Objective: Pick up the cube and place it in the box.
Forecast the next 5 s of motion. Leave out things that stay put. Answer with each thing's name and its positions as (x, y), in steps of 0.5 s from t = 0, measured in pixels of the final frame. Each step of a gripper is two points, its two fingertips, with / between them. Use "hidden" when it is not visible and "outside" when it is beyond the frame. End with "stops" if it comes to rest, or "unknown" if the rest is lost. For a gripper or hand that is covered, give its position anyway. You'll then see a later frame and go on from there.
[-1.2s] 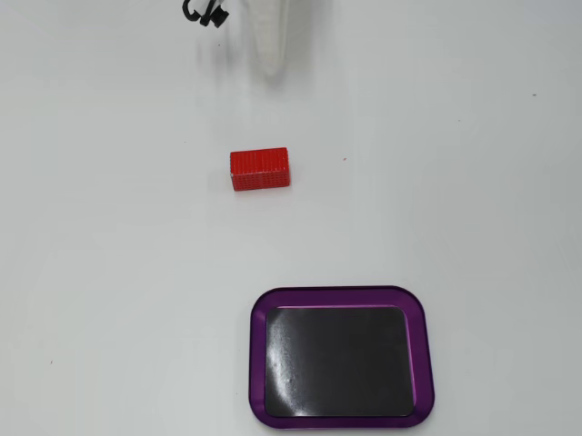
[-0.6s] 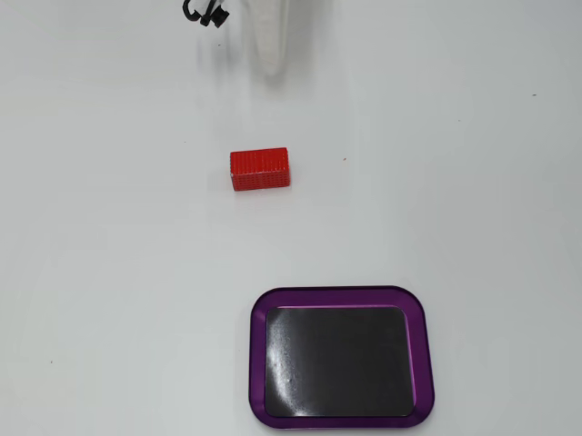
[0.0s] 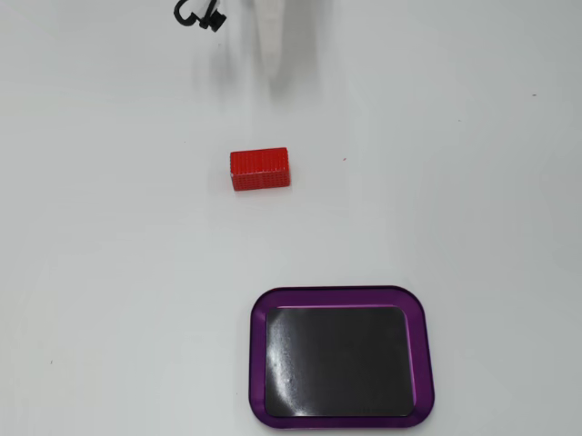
red block: (260, 169) (260, 169) (260, 169) (260, 169) (258, 159) (273, 148) (305, 219) (340, 312) (358, 352) (373, 380) (378, 391)
white robot gripper: (272, 80)/(272, 75) (262, 71)/(262, 57) (260, 158)/(260, 123) (266, 205)/(262, 154) (263, 187)/(260, 151) (281, 174)/(278, 145) (316, 246)/(311, 214) (354, 339)/(347, 303) (359, 292)/(351, 260) (354, 210)/(348, 185) (336, 153)/(331, 135)

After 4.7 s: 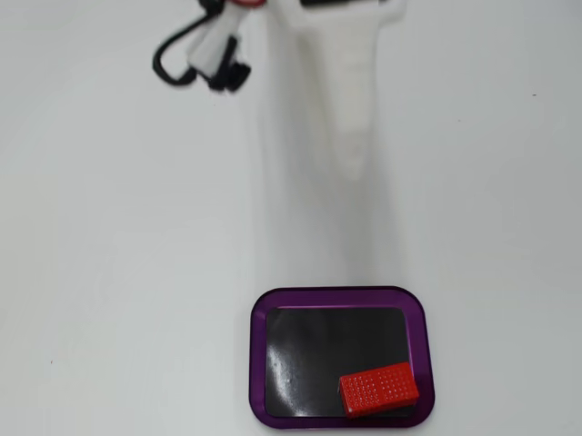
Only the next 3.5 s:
white robot gripper: (353, 177)/(346, 154) (324, 137)/(321, 121) (296, 96)/(295, 89) (285, 79)/(285, 75) stops

